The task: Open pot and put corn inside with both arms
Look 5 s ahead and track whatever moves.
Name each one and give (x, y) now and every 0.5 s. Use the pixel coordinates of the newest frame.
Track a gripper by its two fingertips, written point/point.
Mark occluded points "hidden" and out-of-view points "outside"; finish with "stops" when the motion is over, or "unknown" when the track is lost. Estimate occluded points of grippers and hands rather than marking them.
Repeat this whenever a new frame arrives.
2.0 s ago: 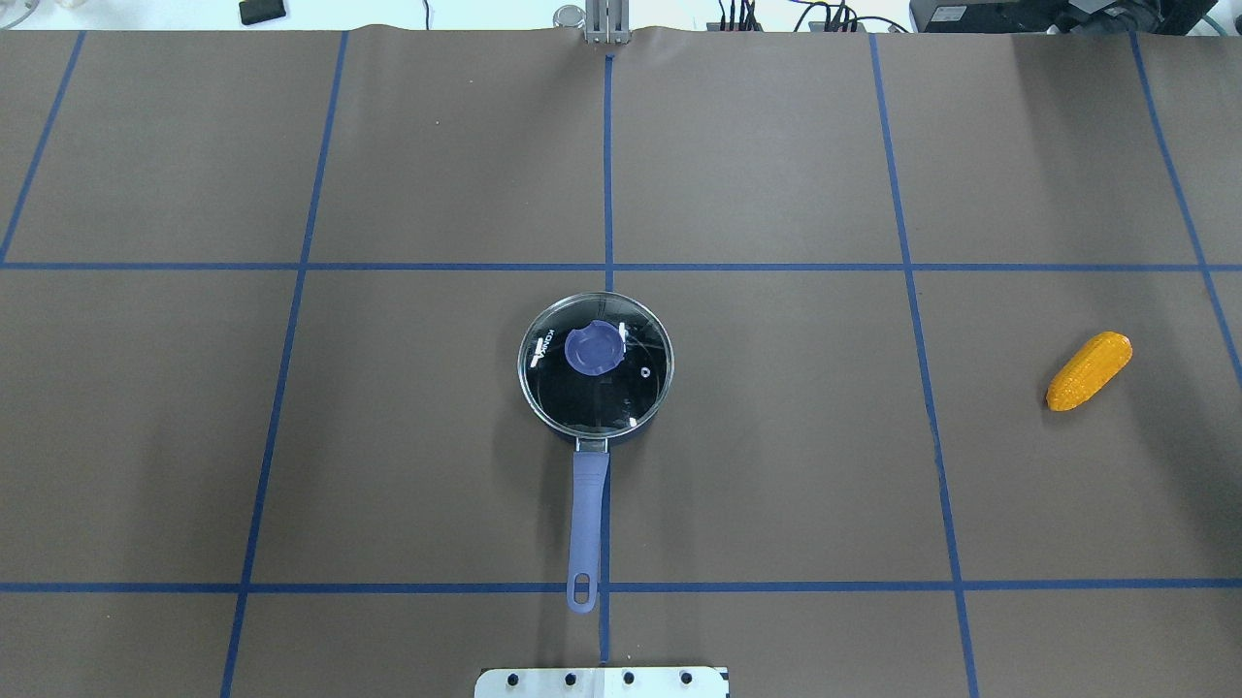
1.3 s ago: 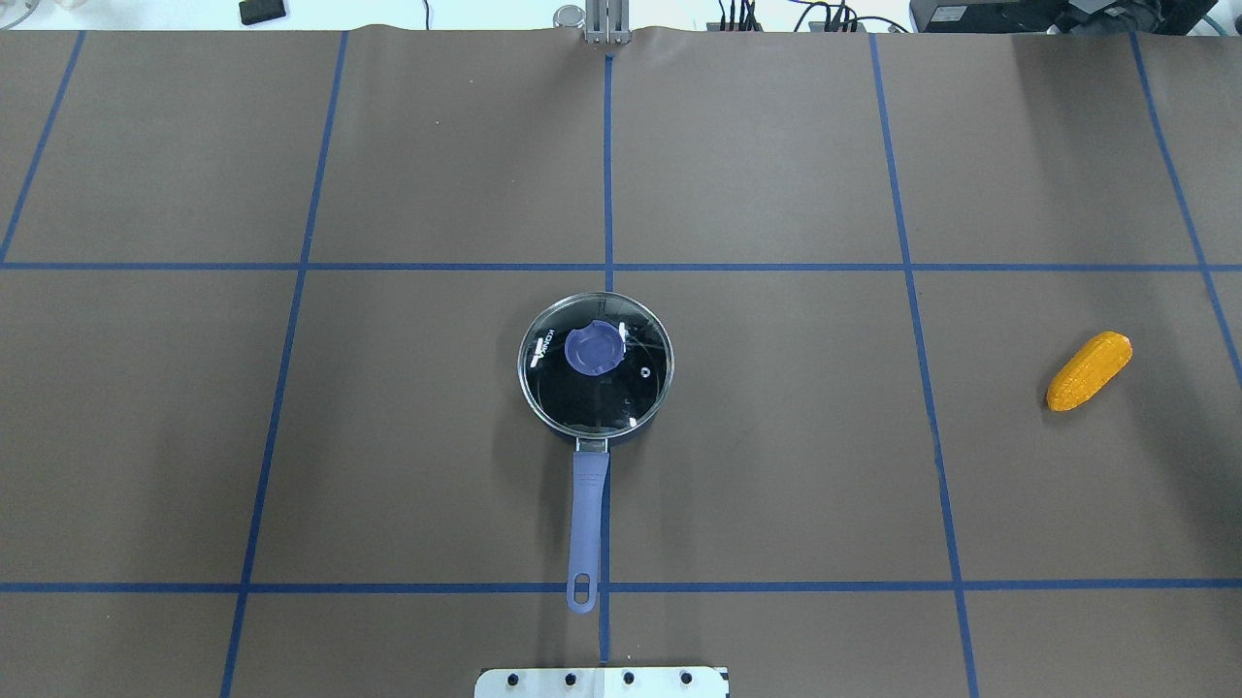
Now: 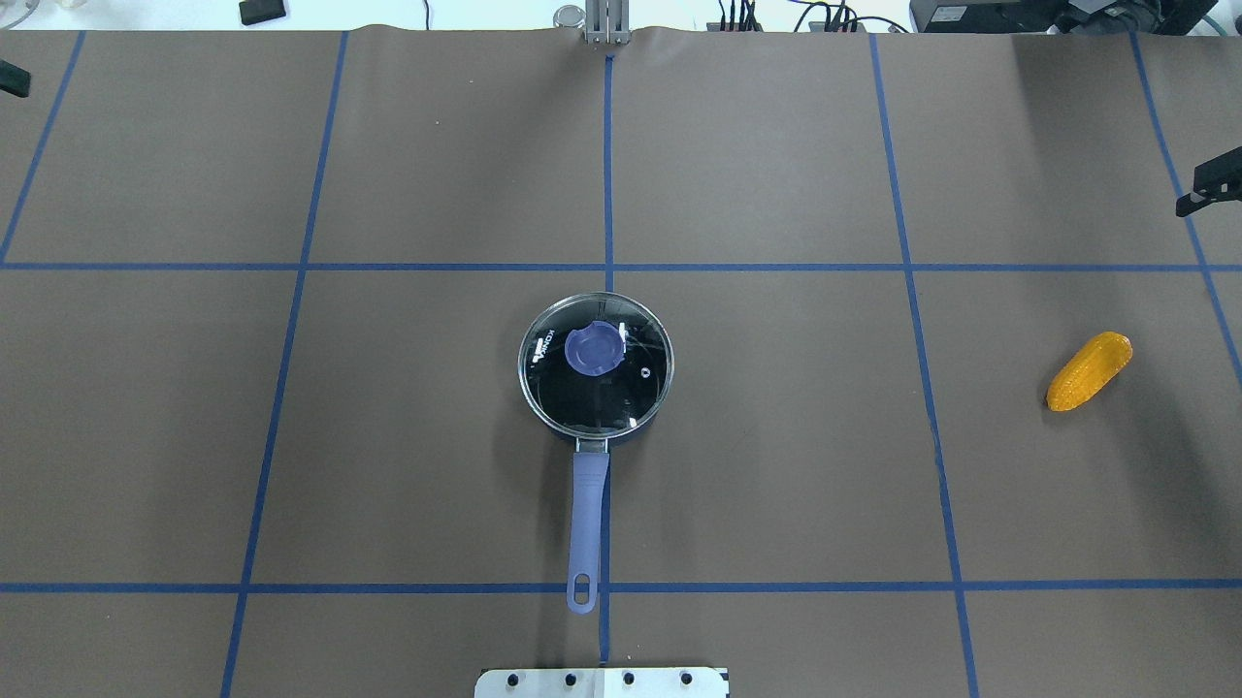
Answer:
robot's left gripper: outside/(29, 91) (156, 120)/(231, 104) (308, 167)/(394, 152) (438, 228)/(524, 216) (503, 273)/(587, 265) (541, 295)/(623, 289) (547, 316)/(628, 314) stops
robot's right gripper: (1179, 208)/outside (1159, 264)/(1231, 295) (1133, 307)/(1208, 338) (1094, 317)/(1168, 345) (1071, 307)/(1144, 334) (1070, 319)/(1143, 345) (1062, 322)/(1135, 348) (1058, 332)/(1129, 356) (1050, 340)/(1117, 364) (1045, 339)/(1104, 361) (1048, 341)/(1089, 357)

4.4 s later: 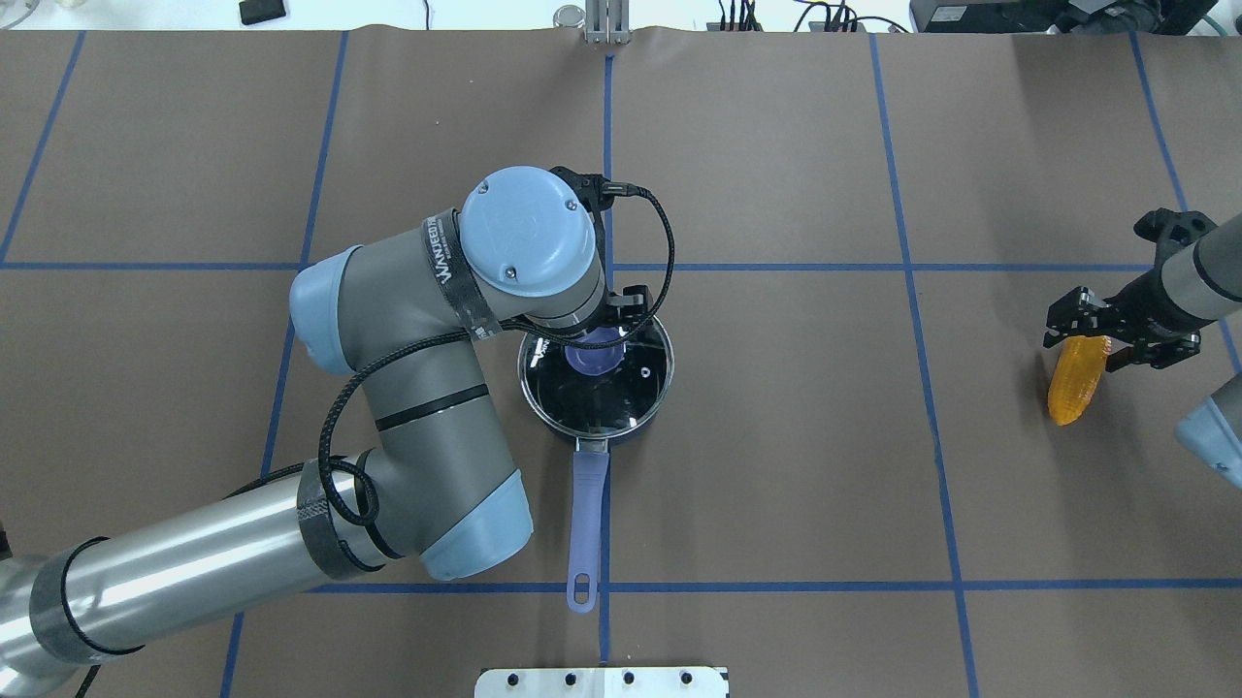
glass lid with blue knob: (596, 364) (596, 364) (596, 364) (596, 364) (596, 364) (577, 355) (549, 341) (492, 321) (349, 302) (203, 310) (131, 336)
yellow corn cob: (1077, 376) (1072, 375) (1067, 375) (1061, 369) (1061, 364) (1047, 334) (1027, 293) (985, 246) (847, 243) (714, 281) (620, 322)
robot's left gripper: (544, 321)/(622, 320) (545, 321)/(622, 320) (544, 322)/(621, 320) (545, 325)/(621, 324) (553, 337)/(629, 336) (565, 346)/(620, 346) (567, 339)/(624, 339) (464, 297)/(521, 303) (322, 273)/(375, 285) (169, 282)/(218, 299) (103, 313)/(146, 331)
robot's right gripper: (1046, 338)/(1106, 361) (1047, 340)/(1093, 358) (1051, 343)/(1083, 355) (1040, 331)/(1072, 344) (1041, 326)/(1073, 339) (1042, 323)/(1074, 336) (1035, 288)/(1067, 303) (966, 215)/(1001, 234) (837, 207)/(871, 229) (709, 246)/(743, 270) (622, 283)/(655, 306)

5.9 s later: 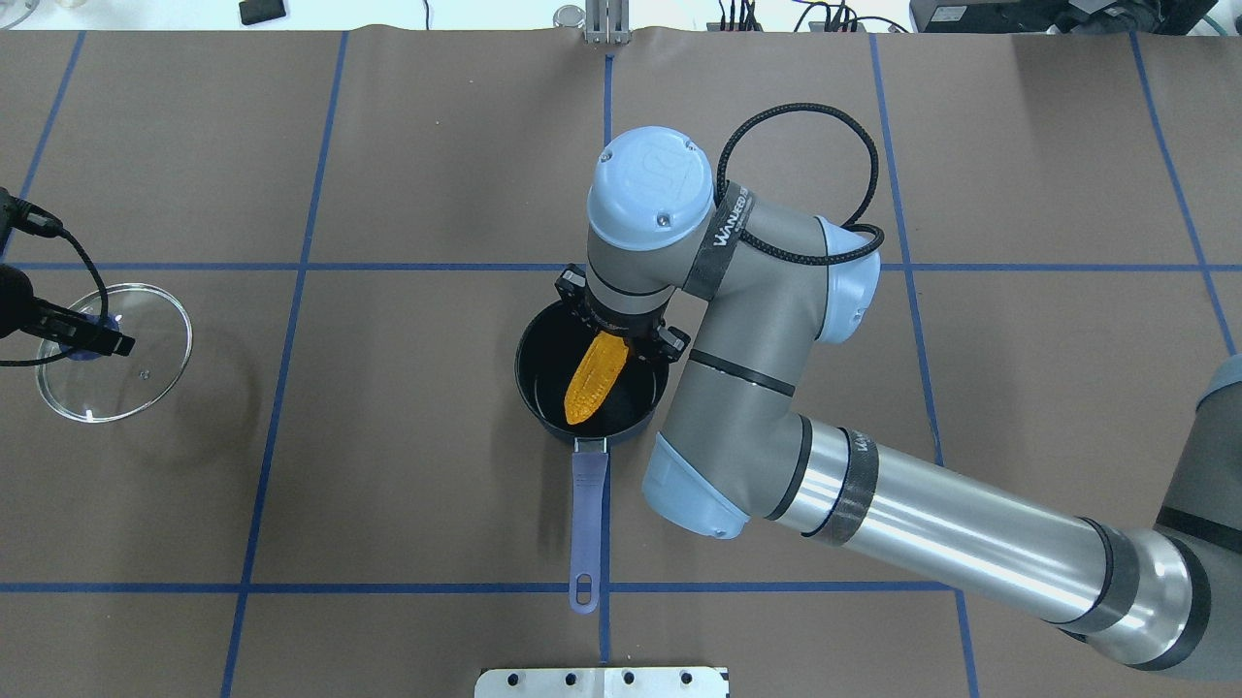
glass lid with blue knob: (115, 353) (118, 352) (120, 351) (120, 351) (121, 351) (125, 349) (133, 347) (139, 345) (142, 345) (147, 345) (151, 349)
robot's left gripper: (88, 330)/(131, 347) (92, 329)/(134, 345) (92, 329)/(135, 345) (92, 329)/(135, 344) (93, 329)/(136, 345) (100, 328)/(142, 343) (110, 325)/(151, 340) (115, 324)/(156, 339) (115, 324)/(158, 339) (113, 322)/(160, 339) (101, 310)/(158, 331)
robot's right gripper: (599, 341)/(631, 360) (594, 348)/(626, 367) (593, 343)/(624, 361) (600, 325)/(632, 343) (592, 317)/(631, 339) (570, 290)/(636, 327) (566, 267)/(633, 306) (563, 246)/(631, 286) (567, 214)/(635, 256) (579, 192)/(647, 235) (638, 150)/(706, 192)

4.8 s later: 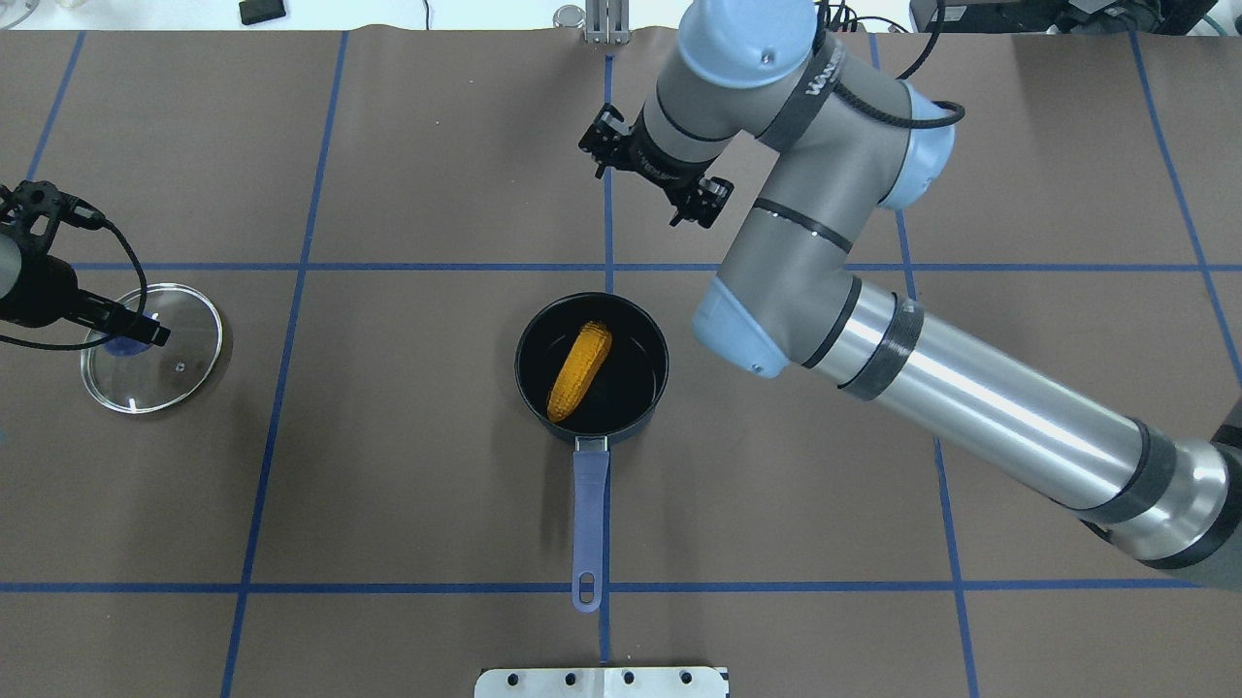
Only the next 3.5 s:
robot's left gripper: (108, 317)/(164, 338) (35, 271)/(91, 290) outside outside outside outside outside outside
robot's right gripper: (602, 174)/(670, 217) (778, 108)/(849, 140) (1029, 105)/(1100, 122) (1232, 140)/outside outside outside outside outside

